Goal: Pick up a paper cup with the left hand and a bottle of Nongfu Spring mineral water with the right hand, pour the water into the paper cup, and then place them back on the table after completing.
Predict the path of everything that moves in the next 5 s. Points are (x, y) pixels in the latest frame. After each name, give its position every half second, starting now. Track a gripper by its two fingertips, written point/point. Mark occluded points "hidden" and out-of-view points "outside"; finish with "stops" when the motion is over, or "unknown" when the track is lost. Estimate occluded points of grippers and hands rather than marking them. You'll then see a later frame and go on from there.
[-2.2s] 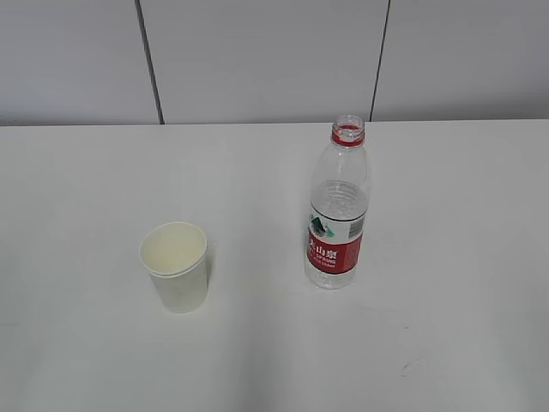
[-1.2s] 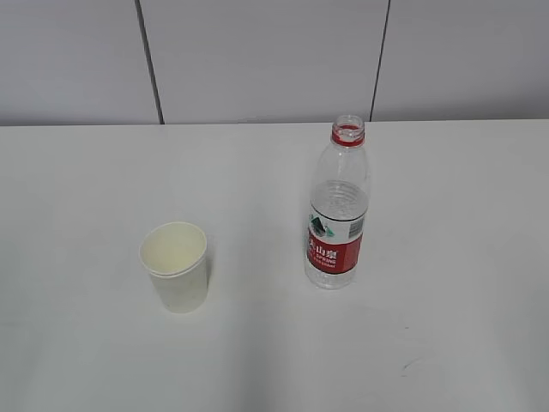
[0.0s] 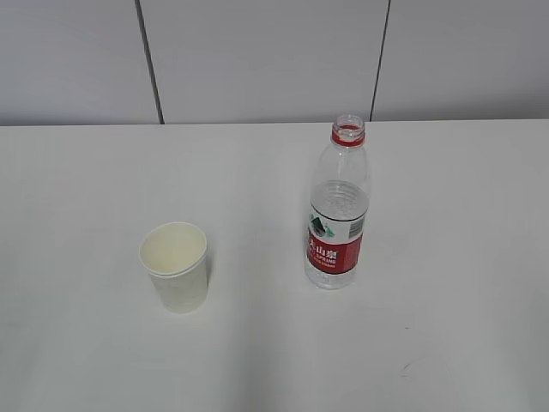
robot's left gripper: outside outside outside outside outside outside outside (37, 219)/(75, 230) (72, 237)/(108, 251) (68, 288)/(101, 310) (109, 328)/(145, 359)
robot's right gripper: outside outside outside outside outside outside (528, 177)/outside (492, 195)/(540, 178) (462, 202)/(506, 181) (437, 233)/(476, 210) (407, 239)/(442, 215)

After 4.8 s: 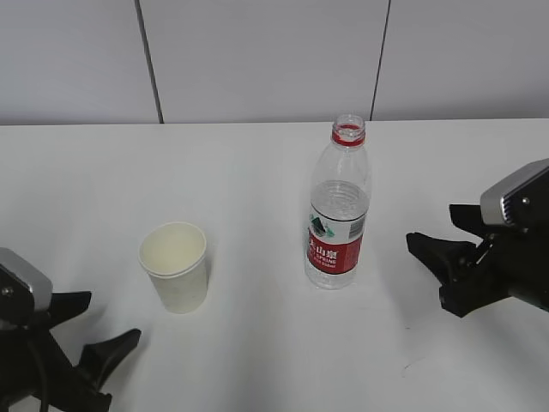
white paper cup: (176, 266) (176, 266) (175, 266) (175, 266) (174, 265) (172, 263) (171, 262) (171, 262) (177, 254) (185, 245) (198, 246)
clear water bottle with red label: (338, 209) (338, 209) (338, 209) (338, 209) (338, 209) (338, 209) (337, 207) (336, 202) (326, 188) (313, 172) (287, 150)
robot's left gripper: (94, 308)/(126, 334) (121, 315)/(156, 346) (156, 277)/(190, 303) (159, 268)/(193, 292) (161, 256)/(192, 277) (162, 256)/(188, 274) (161, 256)/(187, 274) (161, 256)/(187, 273) (161, 254)/(187, 271) (178, 236)/(199, 255) (192, 237)/(212, 255)
robot's right gripper: (415, 238)/(450, 215) (406, 234)/(441, 211) (406, 234)/(441, 211) (399, 244)/(433, 222) (370, 245)/(400, 221) (344, 248)/(373, 222) (325, 242)/(358, 213) (316, 227)/(344, 201) (314, 219)/(333, 200) (300, 193)/(316, 172) (283, 171)/(292, 144)

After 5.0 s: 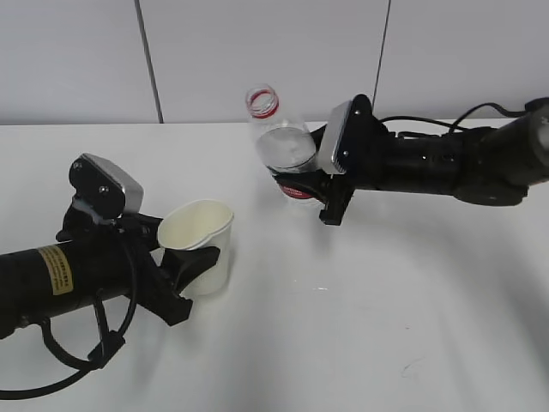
white paper cup: (198, 246) (204, 244) (205, 253) (207, 264) (208, 269) (210, 275) (210, 277) (209, 278) (211, 270) (196, 239) (192, 235)
clear water bottle with red label: (287, 150) (254, 148) (253, 148) (253, 148) (254, 152) (255, 154) (254, 153) (251, 151) (250, 146) (250, 125) (263, 135)
robot's left gripper: (192, 237)/(212, 255) (198, 235)/(218, 254) (199, 243)/(217, 263) (201, 255)/(218, 276) (201, 258)/(218, 280) (204, 263)/(220, 288) (204, 264)/(219, 288) (203, 265)/(219, 290) (204, 264)/(219, 288) (194, 230)/(213, 251) (178, 212)/(200, 227)
robot's right gripper: (283, 171)/(292, 144) (258, 158)/(260, 127) (262, 151)/(259, 121) (266, 146)/(260, 117) (268, 144)/(259, 116) (269, 142)/(259, 116) (268, 141)/(258, 115) (266, 137)/(256, 111) (263, 134)/(254, 108) (258, 138)/(265, 107) (240, 143)/(254, 124)

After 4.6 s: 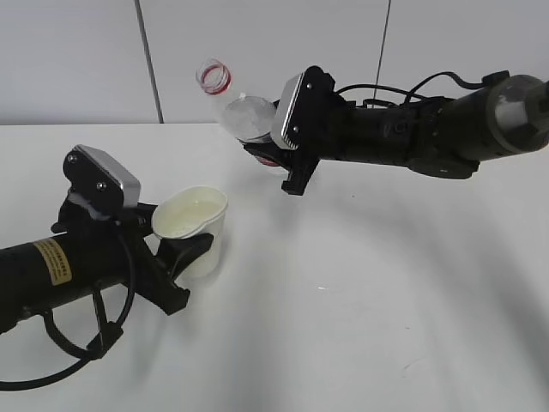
white paper cup: (192, 232) (192, 236) (192, 240) (192, 244) (193, 246) stops
clear water bottle with red label: (250, 120) (267, 139) (284, 158) (301, 177) (303, 181) (305, 184) (309, 190) (315, 188) stops
robot's left gripper: (187, 222)/(207, 241) (177, 210)/(199, 225) (184, 219)/(206, 234) (186, 236)/(207, 252) (188, 243)/(209, 259) (177, 249)/(207, 271) (138, 259)/(173, 278) (137, 255)/(172, 274) (108, 246)/(146, 263) (12, 224)/(57, 232) (16, 201)/(60, 206)
robot's right gripper: (256, 138)/(266, 110) (243, 146)/(256, 127) (285, 175)/(297, 162) (287, 201)/(298, 181) (290, 204)/(302, 182) (293, 210)/(305, 185) (292, 226)/(307, 191) (331, 226)/(346, 193) (367, 211)/(386, 184) (387, 190)/(415, 175) (452, 172)/(491, 163)

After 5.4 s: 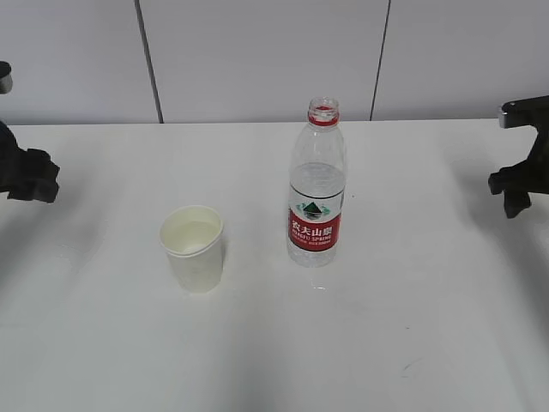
robot's left gripper: (5, 183)/(49, 190) outside/(20, 174) outside outside outside outside outside stops
robot's right gripper: (517, 212)/outside (488, 172)/(534, 172) (489, 126)/(535, 125) (528, 158)/outside outside outside outside outside stops

